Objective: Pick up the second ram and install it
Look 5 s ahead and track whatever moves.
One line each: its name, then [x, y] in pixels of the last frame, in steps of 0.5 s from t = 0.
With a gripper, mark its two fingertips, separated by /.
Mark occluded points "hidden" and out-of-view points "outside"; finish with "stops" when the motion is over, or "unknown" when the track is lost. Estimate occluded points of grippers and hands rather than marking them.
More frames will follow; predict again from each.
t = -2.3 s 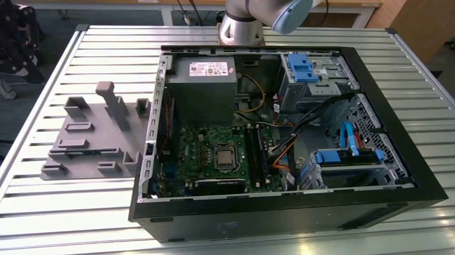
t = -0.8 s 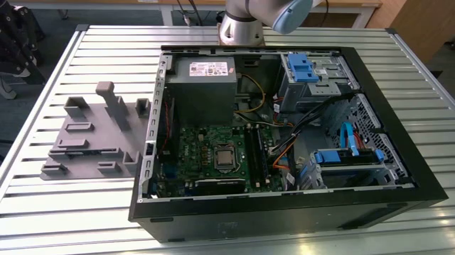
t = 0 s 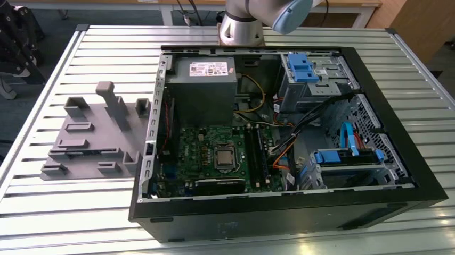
gripper: [42, 87]/[41, 87] [42, 87]/[41, 87] [42, 86]/[41, 89] [43, 86]/[41, 89] [43, 86]/[41, 89] [43, 86]/[41, 90] [44, 87]/[42, 91] [47, 88]/[44, 94] [50, 90]/[46, 97] [51, 90]/[45, 102] [50, 90]/[43, 103]

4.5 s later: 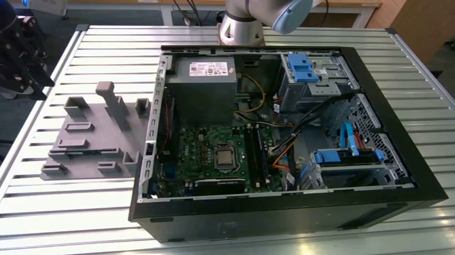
gripper: [51, 90]/[45, 102] [50, 90]/[43, 103] [51, 91]/[44, 104] [51, 92]/[45, 104] [52, 92]/[45, 105] [52, 93]/[46, 105] [53, 94]/[47, 107] [54, 95]/[47, 108] [54, 96]/[48, 109] [54, 98]/[47, 110] [55, 101]/[49, 113]

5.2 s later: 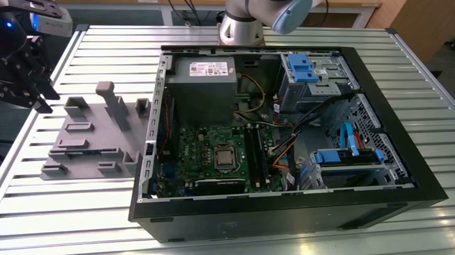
gripper: [56, 102]/[50, 115] [59, 106]/[52, 118] [60, 111]/[54, 123] [61, 111]/[55, 123] [61, 111]/[55, 123] [61, 112]/[55, 125] [62, 114]/[57, 127] [64, 116]/[58, 128] [64, 117]/[59, 129] [65, 119]/[60, 131] [67, 121]/[62, 133]

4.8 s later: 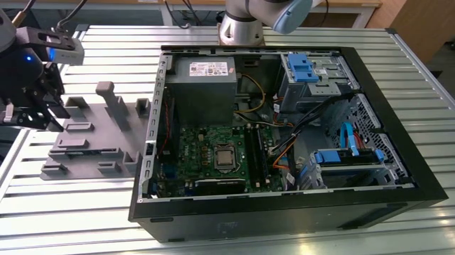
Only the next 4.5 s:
gripper: [66, 120]/[61, 132] [69, 123]/[63, 135] [70, 125]/[65, 137] [70, 126]/[65, 138] [71, 127]/[65, 140] [73, 128]/[66, 143] [74, 131]/[68, 146] [76, 134]/[70, 149] [78, 136]/[72, 151] [79, 138]/[73, 153]

